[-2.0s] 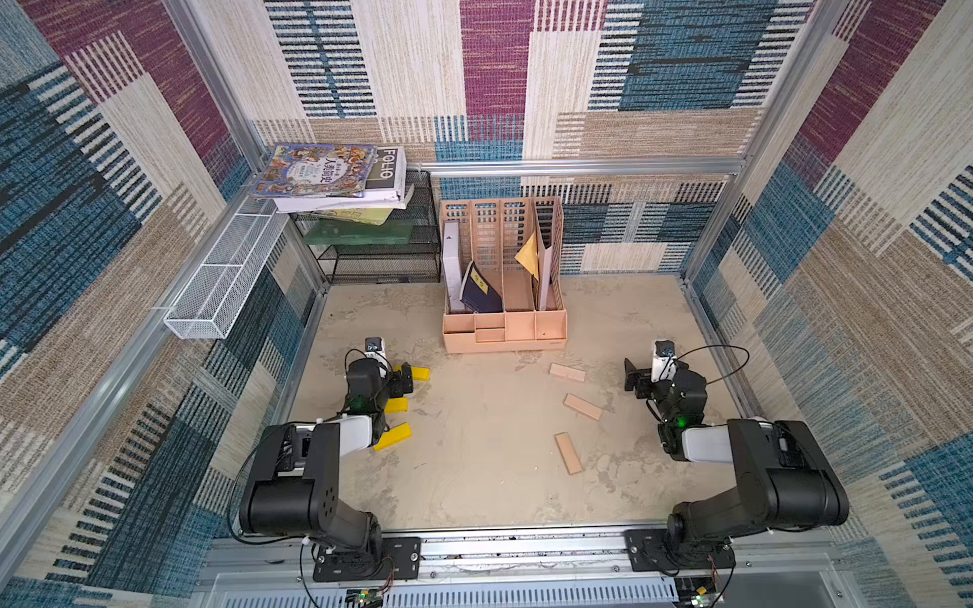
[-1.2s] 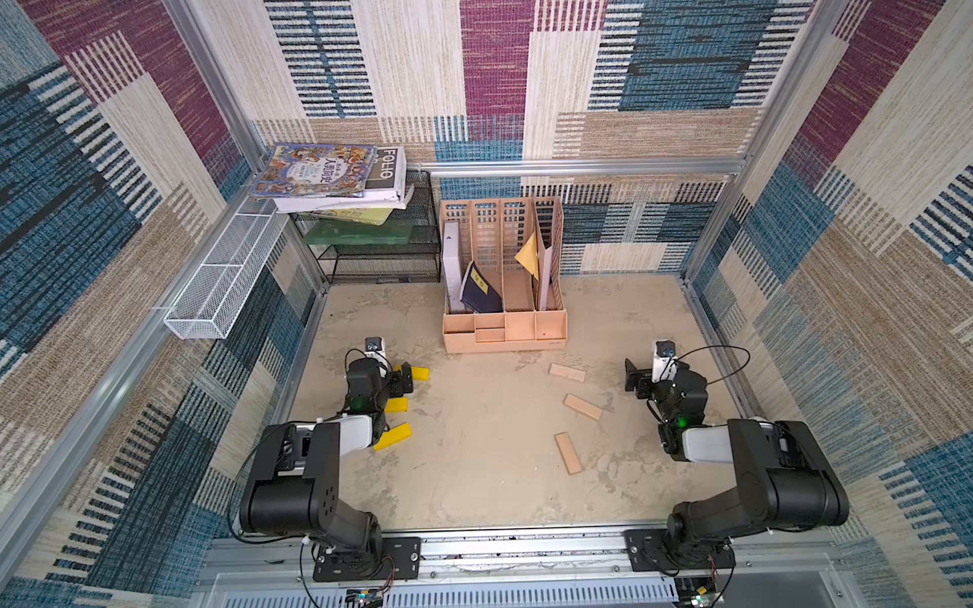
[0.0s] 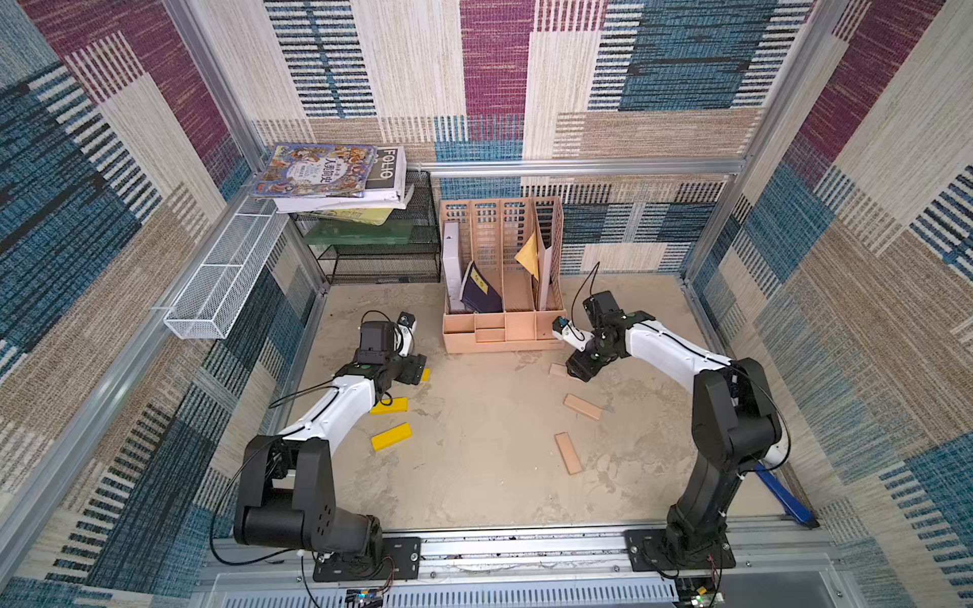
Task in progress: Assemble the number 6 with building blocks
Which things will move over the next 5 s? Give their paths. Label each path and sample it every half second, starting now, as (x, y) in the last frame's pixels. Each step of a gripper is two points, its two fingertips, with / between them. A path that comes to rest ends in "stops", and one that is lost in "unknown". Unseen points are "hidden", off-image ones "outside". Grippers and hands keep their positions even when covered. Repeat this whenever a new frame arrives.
plain wooden block: (567, 372) hidden hidden hidden (500, 377) stops
robot's left gripper: (391, 352)/(421, 361) (393, 356)/(420, 364) (393, 356)/(419, 364) (393, 359)/(419, 366) (393, 365)/(419, 371) (396, 366)/(422, 373) (398, 364)/(424, 371) (399, 365)/(424, 363) (404, 381)/(419, 366) (403, 380)/(416, 362) (414, 382)/(419, 375)
robot's right gripper: (569, 373)/(585, 354) (566, 385)/(580, 367) (564, 377)/(569, 371) (527, 378)/(530, 369) (504, 379)/(505, 369) (502, 382)/(502, 372) (500, 387)/(500, 362) (519, 293)/(543, 266) (536, 285)/(564, 276) (541, 284)/(568, 276) (546, 278)/(575, 270)

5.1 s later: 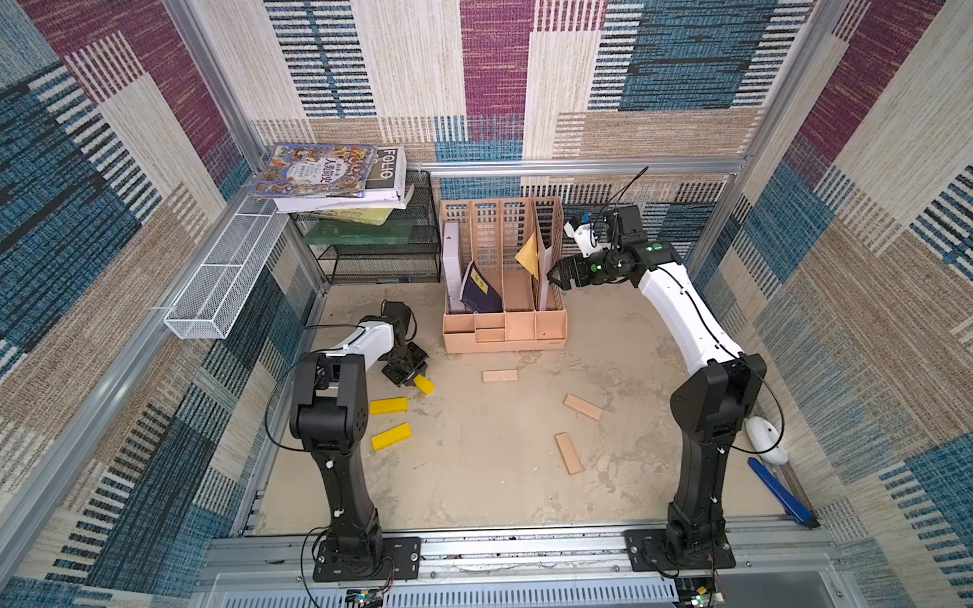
yellow block: (420, 382) (456, 397) (465, 393) (468, 393) (469, 396) (472, 396) (475, 393) stops
robot's left gripper: (417, 383)/(423, 376) (454, 395)/(464, 394) (465, 389)/(474, 390) (463, 390)/(473, 390) (465, 395)/(475, 394) (468, 394)/(478, 393) (470, 392)/(480, 390) stops
robot's right gripper: (548, 276)/(576, 267) (582, 270)/(617, 267) (586, 285)/(625, 284) (590, 294)/(628, 292) (593, 299)/(632, 297) (596, 301)/(634, 299) (595, 301)/(633, 299) stops

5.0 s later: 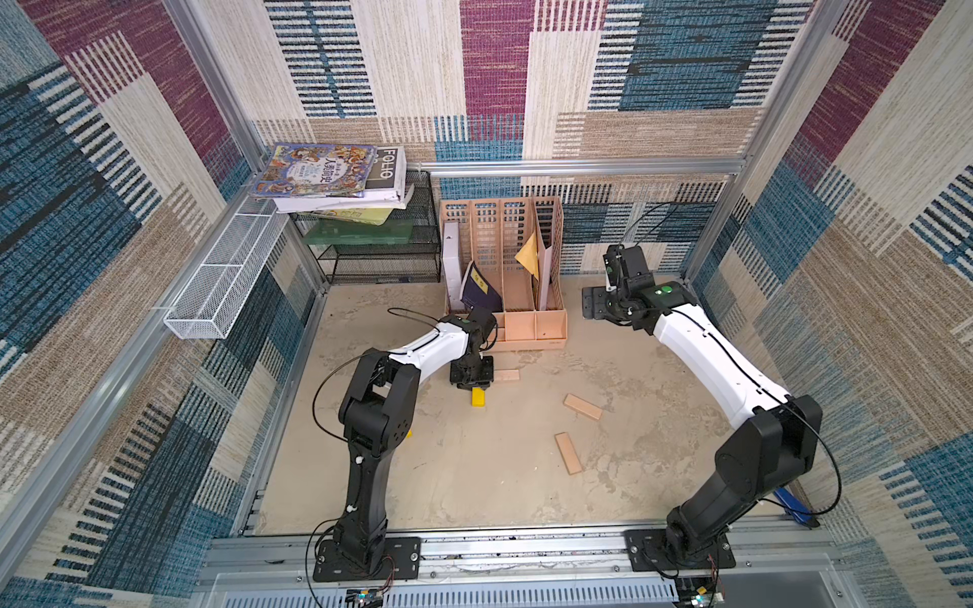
plain wooden block: (582, 406) (582, 406) (582, 406) hidden hidden (518, 398) (507, 403) (505, 406) stops
robot's left gripper: (473, 388)/(486, 387) (470, 383)/(491, 381) (430, 359)/(453, 354) (416, 376)/(439, 370) (408, 380)/(430, 373) (402, 380)/(425, 373) stops
robot's right gripper: (588, 301)/(627, 299) (588, 302)/(628, 300) (585, 391)/(608, 367) (580, 418)/(593, 397) (583, 417)/(587, 411) (532, 400)/(533, 389) (517, 406)/(516, 395) (512, 410)/(512, 400) stops

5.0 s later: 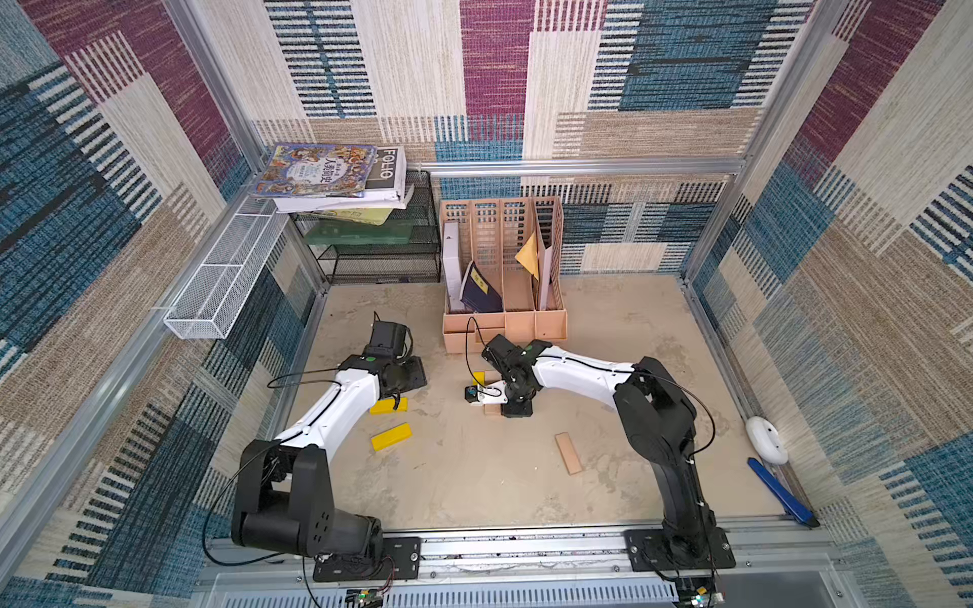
plain wooden block: (569, 453) (569, 453) (569, 453) (569, 453) (563, 450) (550, 444) (537, 437) (529, 431) (530, 431) (534, 435) (520, 437)
robot's right gripper: (509, 417)/(508, 402) (507, 410)/(507, 384) (548, 387)/(569, 370) (549, 444)/(573, 431) (556, 459)/(581, 450) (560, 462)/(571, 458) (530, 443)/(542, 440) (520, 432)/(531, 430) (520, 432)/(533, 431) (529, 439)/(541, 438) (517, 440)/(529, 440)

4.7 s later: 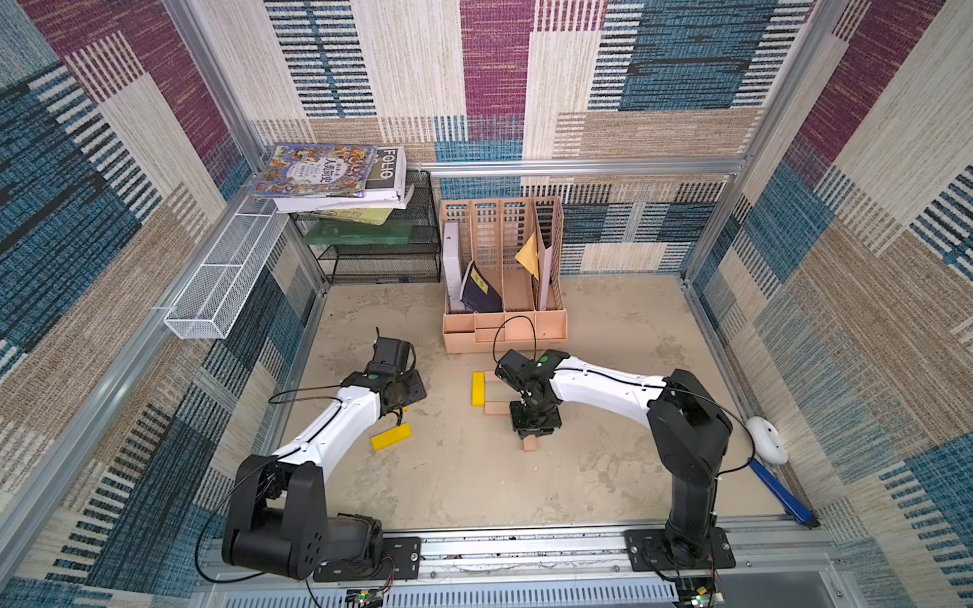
robot's right gripper: (522, 436)/(534, 435) (511, 444)/(524, 443) (515, 444)/(527, 443) (514, 443)/(526, 442) (512, 439)/(524, 439) (511, 438)/(523, 437) (512, 438)/(524, 438) (501, 436)/(533, 435) (527, 384)/(562, 388) (547, 376)/(582, 381) (543, 377)/(576, 381)

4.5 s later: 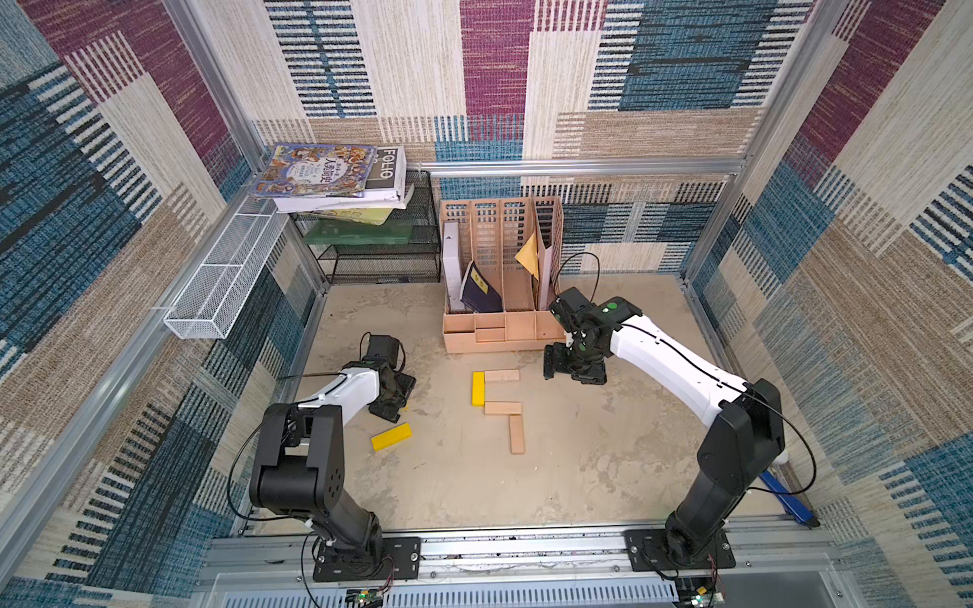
yellow block: hidden hidden hidden (397, 400) (395, 426) (395, 435) (398, 429) (425, 410) stops
robot's left gripper: (397, 414)/(407, 390) (396, 415)/(403, 391) (399, 400)/(401, 392) (403, 410)/(405, 404) (390, 434)/(404, 416) (390, 445)/(405, 427) (394, 439)/(408, 421) (424, 428)/(442, 416) (424, 425)/(442, 413) (428, 423)/(439, 417) (432, 428)/(443, 424)

